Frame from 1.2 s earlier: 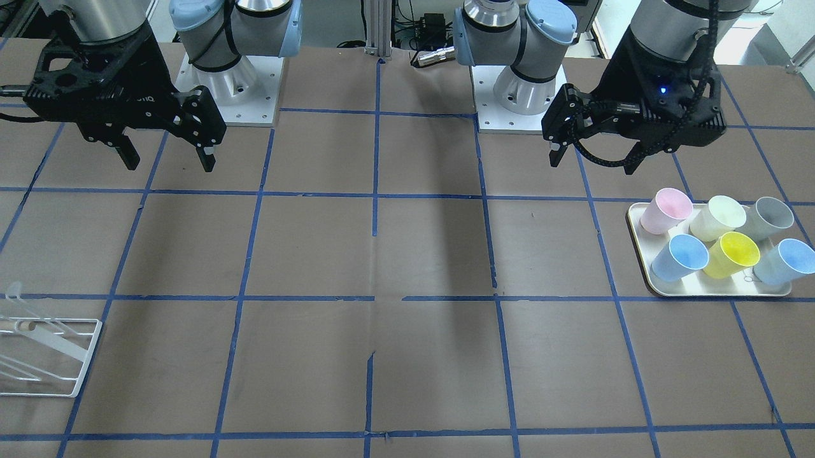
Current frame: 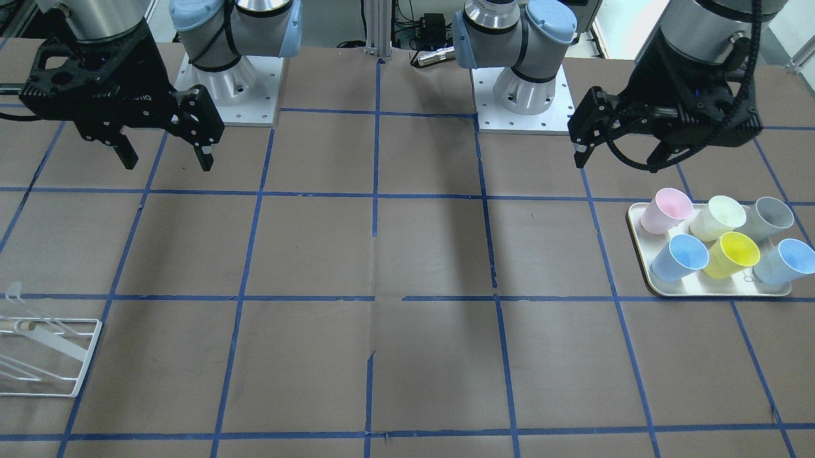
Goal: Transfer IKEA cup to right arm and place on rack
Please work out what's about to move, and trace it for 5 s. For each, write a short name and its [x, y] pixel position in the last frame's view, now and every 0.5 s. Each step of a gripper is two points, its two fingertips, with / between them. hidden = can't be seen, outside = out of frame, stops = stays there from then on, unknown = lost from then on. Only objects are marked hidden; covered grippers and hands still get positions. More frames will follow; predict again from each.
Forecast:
light blue cup: [784, 262] [784, 262] [784, 262] [784, 262] [784, 262] [784, 262] [784, 262] [784, 262] [783, 262] [797, 258] [811, 254]
robot's left gripper: [647, 168]/[580, 164] [715, 186]/[650, 177] [776, 232]/[717, 214] outside/[765, 239] outside/[788, 253] outside/[807, 258] outside/[800, 258] outside/[789, 259] [807, 272]/[798, 268] outside outside

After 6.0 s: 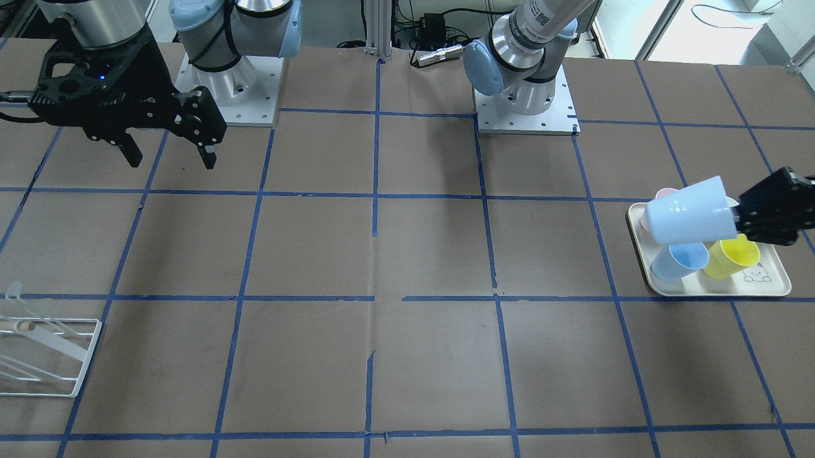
light blue cup: [690, 212] [572, 185] [471, 161] [403, 146] [367, 140] [348, 139] [332, 136] [323, 136] stops
robot's left gripper: [705, 228]/[704, 227] [573, 204]/[573, 203] [474, 169]/[474, 168] [413, 161]/[413, 160] [374, 159]/[374, 158] [358, 156]/[358, 155] [342, 155]/[342, 154] [334, 154]/[334, 153] stops
robot's right gripper: [208, 163]/[142, 162] [224, 152]/[162, 153] [214, 145]/[165, 156] [222, 118]/[200, 133] [242, 118]/[245, 129] [244, 115]/[258, 123] [262, 116]/[279, 111] [285, 102]/[300, 99] [284, 111]/[300, 107] [284, 129]/[299, 122] [290, 130]/[304, 123]

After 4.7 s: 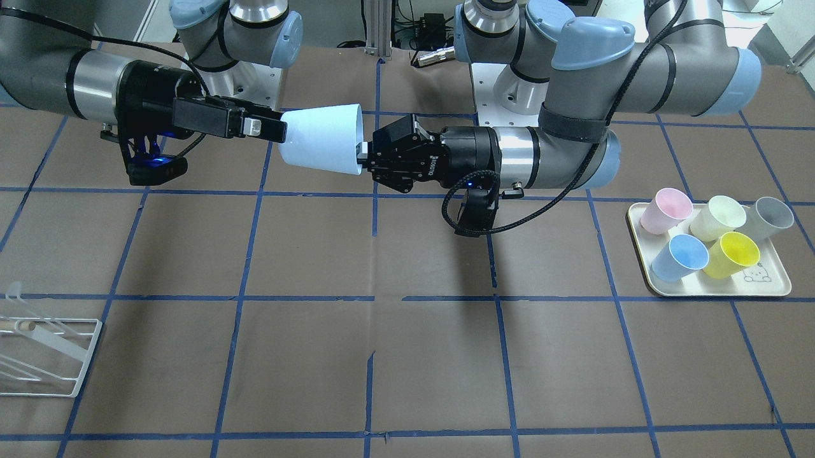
light blue cup: [322, 139] [322, 138] [322, 138] [323, 136] [323, 134] [315, 136] [284, 151] [254, 165] [211, 180] [132, 201] [52, 221]
robot's left gripper: [334, 158]/[334, 157] [334, 157]/[334, 156] [334, 156]/[334, 155] [334, 156]/[334, 155] [334, 158]/[333, 148] [344, 161]/[342, 144] [358, 165]/[357, 144] [380, 165]/[379, 142] [426, 171]/[425, 149] [472, 186]/[464, 165] [537, 220]/[509, 207]
robot's right gripper: [285, 131]/[299, 125] [294, 130]/[307, 123] [297, 132]/[308, 126] [300, 132]/[310, 128] [301, 132]/[309, 128] [298, 133]/[306, 130] [288, 140]/[295, 137] [256, 151]/[252, 150] [209, 171]/[186, 169] [139, 181]/[101, 178] [60, 205]/[16, 197]

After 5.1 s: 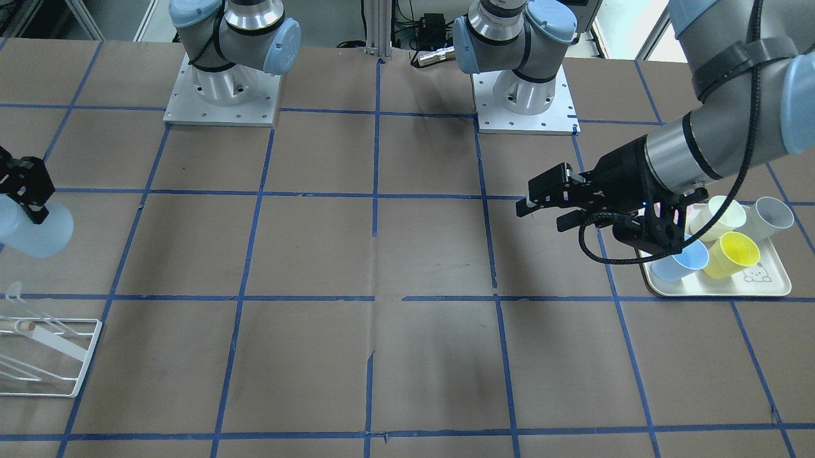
light blue cup: [32, 226] [24, 247] [16, 268] [15, 282] [22, 289] [29, 296] stops
robot's left gripper: [555, 225]/[519, 211] [591, 213]/[529, 204] [614, 177]/[547, 172] [614, 162]/[550, 158] [610, 160]/[546, 155] [608, 160]/[544, 155] [608, 160]/[544, 155] [609, 160]/[546, 155] [620, 160]/[555, 155] stops
robot's right gripper: [42, 216]/outside [6, 249]/outside [10, 260]/outside [16, 266]/outside [17, 278]/outside [22, 287]/outside [29, 266]/outside [56, 210]/outside [81, 185]/[14, 178] [173, 174]/[104, 168] [203, 152]/[133, 148]

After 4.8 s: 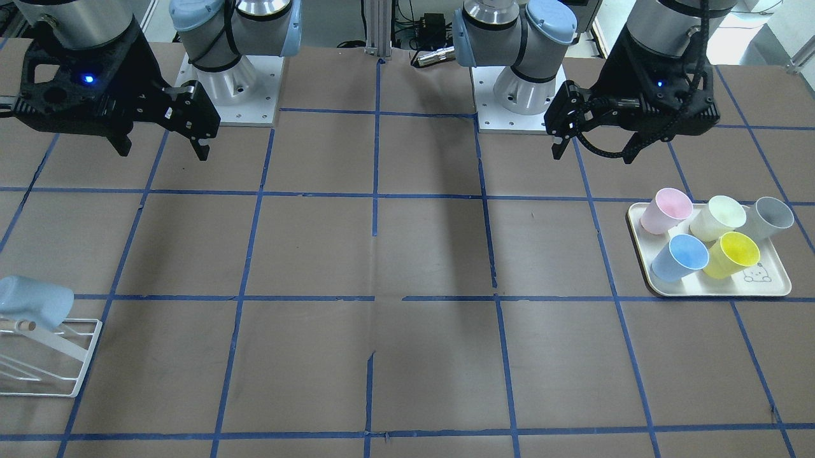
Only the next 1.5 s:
robot's right gripper: [201, 154]/[130, 150] [201, 157]/[130, 153] [209, 162]/[137, 160] [221, 162]/[149, 161]

